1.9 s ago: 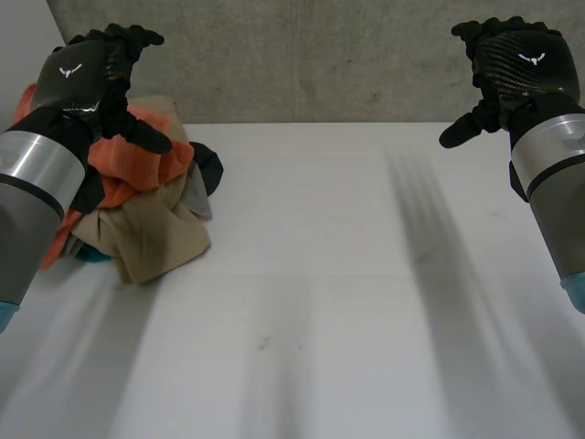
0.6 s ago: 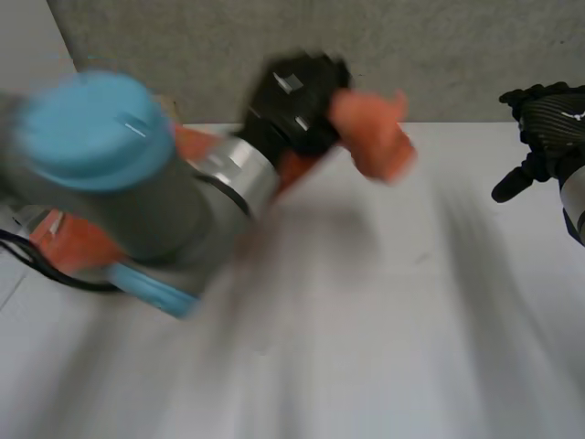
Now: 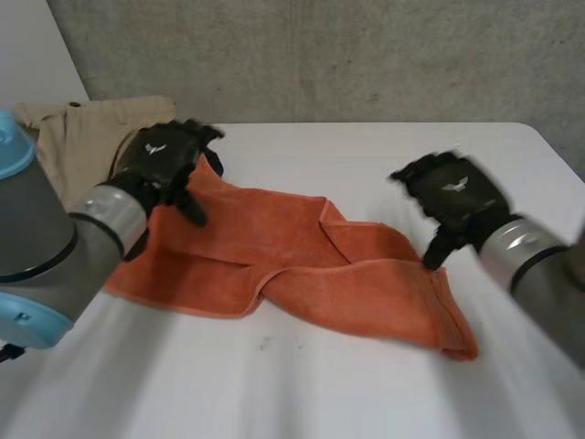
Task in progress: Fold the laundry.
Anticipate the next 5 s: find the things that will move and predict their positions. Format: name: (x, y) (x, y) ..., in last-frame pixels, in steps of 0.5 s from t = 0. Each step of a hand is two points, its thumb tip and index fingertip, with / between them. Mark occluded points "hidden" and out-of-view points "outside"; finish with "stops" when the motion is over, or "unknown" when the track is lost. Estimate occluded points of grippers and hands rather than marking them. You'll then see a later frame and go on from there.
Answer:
orange towel: (279, 256) (279, 256) (265, 252) (292, 209) (325, 215) (363, 158) (385, 169) (388, 212) (402, 178) (388, 270) (363, 218)
left robot hand: (204, 223)/(223, 134) (156, 269)/(185, 198) (152, 316)/(179, 247) (209, 319)/(228, 246) (193, 239)/(200, 194) (215, 122)/(223, 89) (230, 162)/(242, 126) (225, 263)/(235, 224) (197, 178)/(203, 154) (198, 198)/(210, 176) (203, 207)/(216, 176)
right robot hand: (428, 265)/(390, 177) (409, 287)/(384, 218) (399, 282)/(386, 252) (407, 163)/(395, 137) (499, 169)/(476, 137) (556, 71)/(539, 55) (544, 101)/(536, 83) (529, 181)/(520, 155) outside (583, 197)/(559, 165) (539, 211)/(523, 185)

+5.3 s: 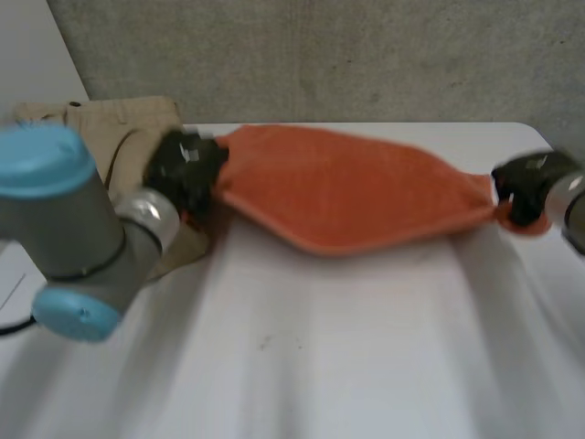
orange towel: (347, 187) (355, 220) (367, 225) (380, 251) (394, 188) (382, 133) (369, 265) (379, 285) (384, 278) (402, 281) (388, 283)
left robot hand: (206, 212)/(219, 176) (194, 263)/(206, 232) (173, 268)/(193, 234) (171, 270)/(195, 236) (179, 177)/(194, 148) (184, 152)/(196, 121) (189, 288)/(211, 252) (202, 271)/(228, 224) (217, 250)/(245, 188) (204, 260)/(230, 188) (190, 252)/(213, 171)
right robot hand: (512, 219)/(501, 197) (537, 268)/(524, 239) (567, 271)/(552, 242) (583, 273)/(567, 243) outside outside (581, 266)/(570, 240) (579, 253)/(570, 206) (573, 232)/(561, 165) outside outside

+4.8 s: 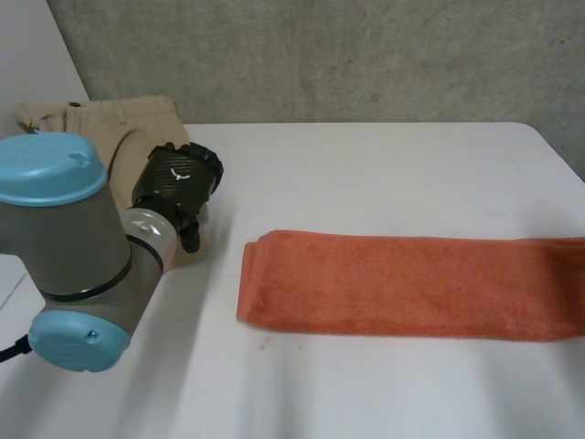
orange towel: (430, 286) (345, 279) (340, 280) (331, 277) (331, 288) (328, 292) (325, 291) (321, 289) (343, 260) (349, 252) (349, 252)
left robot hand: (191, 251)/(215, 172) (195, 253)/(218, 168) (220, 248)/(248, 165) (227, 259)/(253, 176) (294, 299)/(313, 221) (292, 290)/(319, 208) (298, 280)/(339, 194) (319, 278)/(379, 189) (337, 248)/(403, 151) (345, 257)/(411, 162) (340, 279)/(405, 186)
right robot hand: outside (298, 296)/(281, 261) (409, 320)/(375, 252) (339, 293)/(308, 246) (365, 305)/(342, 232) (391, 299)/(375, 218) (390, 299)/(378, 228) (371, 306)/(362, 254) (464, 206)/(461, 177) (476, 212)/(481, 170) (459, 209)/(465, 160)

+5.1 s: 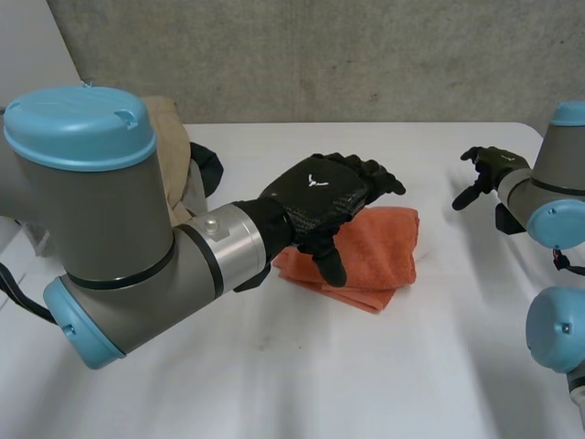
orange towel: (349, 252) (349, 252) (349, 252) (349, 252) (348, 252) (347, 252) (352, 251) (418, 216) (518, 176) (545, 194) (545, 194)
left robot hand: (338, 284)/(403, 191) (339, 286)/(403, 194) (330, 282)/(390, 186) (299, 261)/(345, 159) (297, 264)/(343, 162) (296, 266)/(340, 166) (297, 270)/(340, 170) (299, 270)/(343, 170) (305, 268)/(350, 166) (314, 267)/(361, 161) (222, 138)/(236, 3)
right robot hand: (455, 207)/(462, 157) (468, 235)/(476, 192) (506, 195)/(514, 129) (481, 215)/(476, 131) (446, 235)/(429, 169) (410, 255)/(381, 207) (412, 241)/(373, 204) (470, 196)/(453, 170) (545, 152)/(555, 123) outside (547, 71)/(580, 0)

